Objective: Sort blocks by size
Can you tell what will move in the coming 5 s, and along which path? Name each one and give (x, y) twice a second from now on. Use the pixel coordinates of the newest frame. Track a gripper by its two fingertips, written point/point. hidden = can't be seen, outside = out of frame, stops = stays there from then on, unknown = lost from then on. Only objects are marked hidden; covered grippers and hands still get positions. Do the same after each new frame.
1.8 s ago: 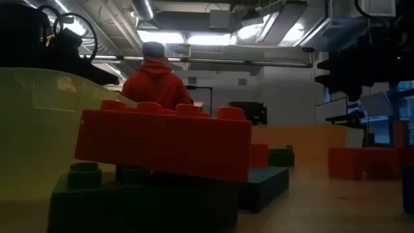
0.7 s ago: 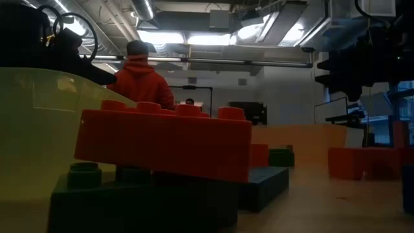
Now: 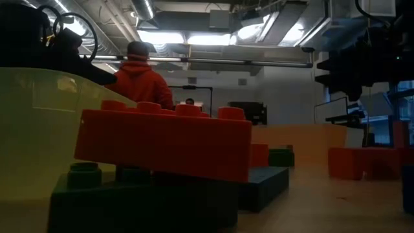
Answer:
red cylinder block: (401, 140) (401, 140) (401, 140) (401, 140) (401, 140) (401, 140) (401, 140) (401, 140) (401, 140) (401, 140) (395, 128)
robot's right gripper: (316, 70)/(315, 82) (324, 43)/(320, 57) (331, 49)/(326, 58) (383, 88)/(370, 92) (410, 105)/(393, 110) (411, 108)/(384, 108) (407, 111)/(380, 111) (409, 125)/(381, 122) outside/(386, 129) (412, 142)/(398, 140) outside/(409, 123)

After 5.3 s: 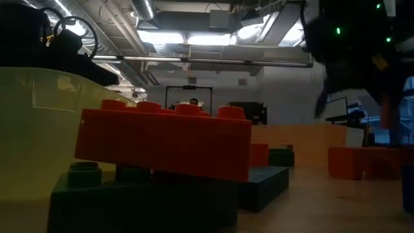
red cylinder block: (386, 109) (345, 99) (323, 103) hidden hidden hidden hidden hidden hidden hidden hidden
robot's left gripper: (116, 83)/(117, 79) (116, 83)/(117, 79) (116, 83)/(117, 79) (116, 83)/(117, 78) (105, 75)/(107, 70) (105, 82)/(109, 77) (75, 111)/(79, 110) (72, 116)/(77, 116) (70, 119)/(76, 119) (68, 128)/(74, 129) (71, 128)/(75, 128)
robot's right gripper: (393, 107)/(385, 107) (350, 98)/(345, 96) (321, 103)/(318, 101) stops

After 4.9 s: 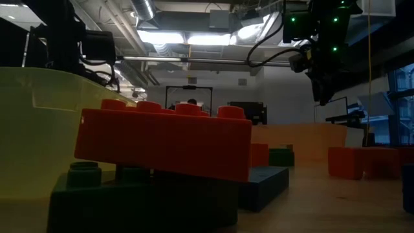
green block: hidden hidden (59, 62) (10, 57) hidden hidden hidden hidden hidden hidden hidden
robot's left gripper: (70, 128)/(74, 128) (87, 113)/(92, 111) (57, 62)/(64, 52) outside outside/(1, 45) (15, 84)/(40, 86) (43, 91)/(58, 94) (36, 106)/(46, 113) (29, 116)/(33, 123) (19, 114)/(13, 117) (22, 118)/(14, 121)

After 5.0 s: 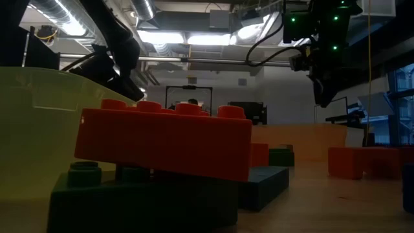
robot's left gripper: (22, 118)/(14, 121) (15, 120)/(4, 122) (19, 125)/(9, 127) (5, 131)/outside outside (28, 141)/(27, 143) (36, 127)/(36, 128) outside (17, 138)/(17, 140) (46, 126)/(46, 126) (40, 128)/(32, 126)

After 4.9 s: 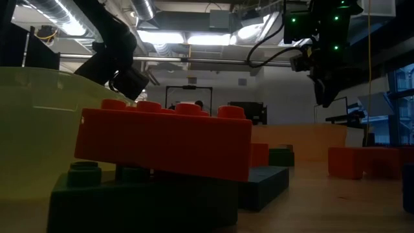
robot's left gripper: (46, 126)/(42, 126) (46, 145)/(30, 145) (39, 144)/(30, 145) (51, 113)/(45, 111) (36, 77)/(34, 71) (17, 80)/(7, 69) (30, 89)/(20, 81) (90, 103)/(92, 102) (107, 111)/(111, 111) (121, 114)/(126, 115) (105, 122)/(114, 125)

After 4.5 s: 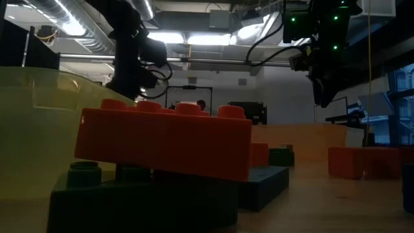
dark blue block: hidden hidden hidden hidden hidden (100, 85) (89, 87) (81, 88) (110, 89) (114, 85) (122, 81)
robot's left gripper: (121, 114)/(126, 115) (105, 122)/(114, 125) (97, 136)/(106, 139) (91, 142)/(97, 145) (89, 119)/(91, 120) (91, 70)/(94, 66) (77, 62)/(77, 50) (63, 105)/(64, 94) (92, 100)/(89, 87) (105, 98)/(102, 85) (105, 93)/(101, 79)
robot's right gripper: (323, 108)/(317, 105) (323, 108)/(318, 105) (323, 108)/(318, 105) (323, 108)/(318, 105) (323, 108)/(318, 105) (323, 108)/(317, 105) (323, 108)/(318, 105) (285, 93)/(281, 96) (230, 36)/(225, 46) (173, 39)/(172, 50) (133, 58)/(135, 69)

